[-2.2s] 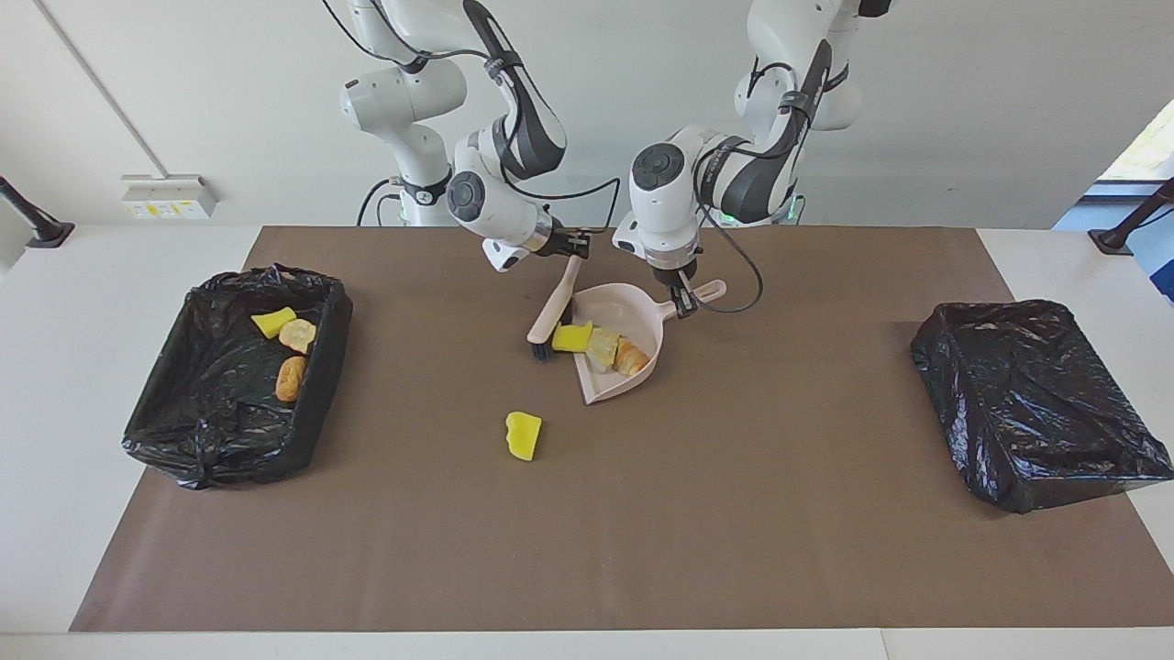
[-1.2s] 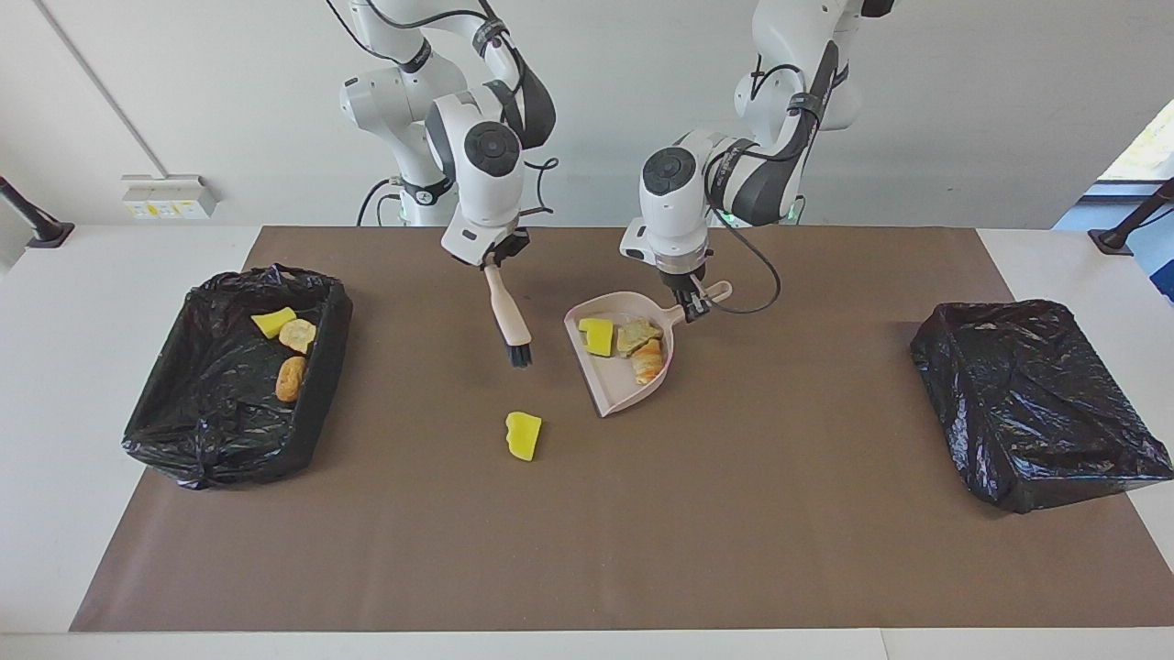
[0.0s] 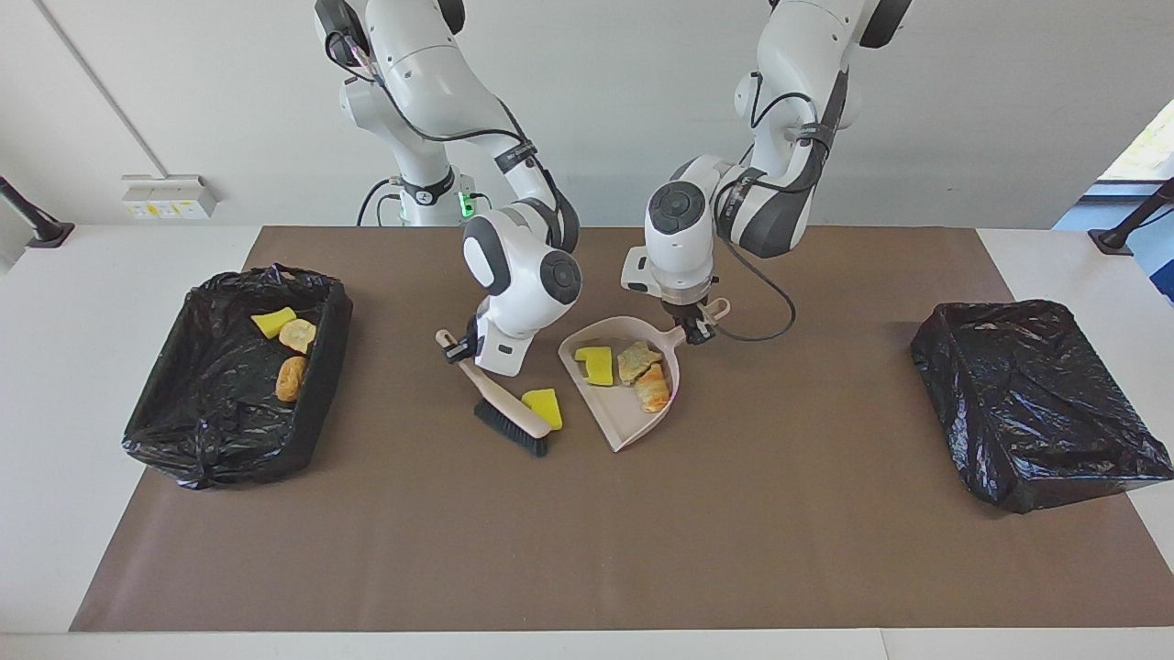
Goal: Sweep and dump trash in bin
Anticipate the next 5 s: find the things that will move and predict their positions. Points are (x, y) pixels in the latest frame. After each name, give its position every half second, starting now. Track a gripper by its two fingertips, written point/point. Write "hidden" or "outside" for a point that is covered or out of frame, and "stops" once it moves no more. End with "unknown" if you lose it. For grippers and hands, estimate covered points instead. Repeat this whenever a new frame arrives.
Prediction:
beige hand brush: (501, 400) (559, 365) (560, 355) (550, 353) (543, 352) (574, 314) (605, 286) stops
pink dustpan: (626, 372) (626, 372) (632, 369) (663, 361) (700, 351) (827, 343) (957, 339) (1052, 341) (1095, 344) (1123, 335) (1150, 328)
yellow sponge piece: (594, 363) (604, 352) (609, 341) (636, 329) (671, 315) (789, 305) (908, 302) (995, 307) (1017, 321) (1005, 327) (1005, 328)
yellow sponge piece: (541, 409) (591, 372) (600, 371) (629, 363) (667, 349) (801, 342) (934, 336) (1022, 340) (1034, 354) (1015, 359) (1009, 361)
pale bread piece: (637, 359) (639, 358) (644, 358) (674, 351) (711, 342) (837, 332) (966, 326) (1059, 327) (1075, 331) (1051, 334) (1040, 345)
golden croissant piece: (651, 387) (653, 384) (656, 385) (682, 380) (715, 374) (849, 367) (987, 360) (1083, 360) (1098, 366) (1063, 368) (1036, 374)
robot's left gripper: (684, 326)/(694, 338) (687, 323)/(696, 336) (696, 327)/(703, 341) (701, 335)/(707, 349) (770, 328)/(775, 344) (907, 317)/(916, 332) (1040, 291)/(1055, 305) (1143, 303)/(1162, 317) outside outside outside
robot's right gripper: (451, 360)/(462, 354) (518, 313)/(529, 306) (521, 301)/(533, 296) (515, 304)/(527, 298) (515, 301)/(528, 297) (562, 258)/(576, 258) (606, 221)/(619, 220) (603, 231)/(616, 230) (603, 233)/(615, 233) stops

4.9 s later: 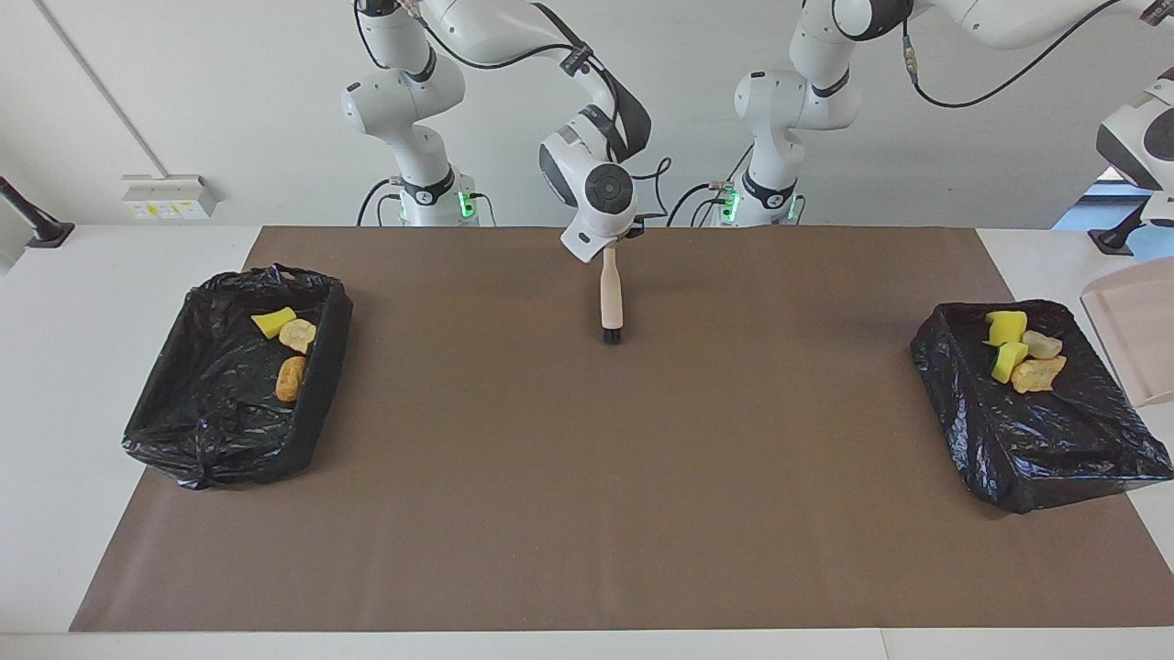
pink dustpan: (1156, 328) (1122, 327) (967, 359) (825, 377) (712, 405) (664, 429) (631, 435) (612, 438) stops
robot's left gripper: outside outside (1073, 312)/(1084, 329) (897, 319)/(911, 333) (738, 331)/(756, 339) (643, 355)/(660, 354) (619, 361)/(637, 362) (614, 359)/(642, 364) (632, 343)/(685, 348) (732, 308)/(791, 305) (837, 248)/(901, 252)
robot's right gripper: (600, 238)/(616, 238) (582, 249)/(623, 248) (551, 286)/(599, 287) (475, 334)/(528, 338) (409, 349)/(468, 353) (281, 275)/(349, 284) (237, 216)/(302, 224) stops

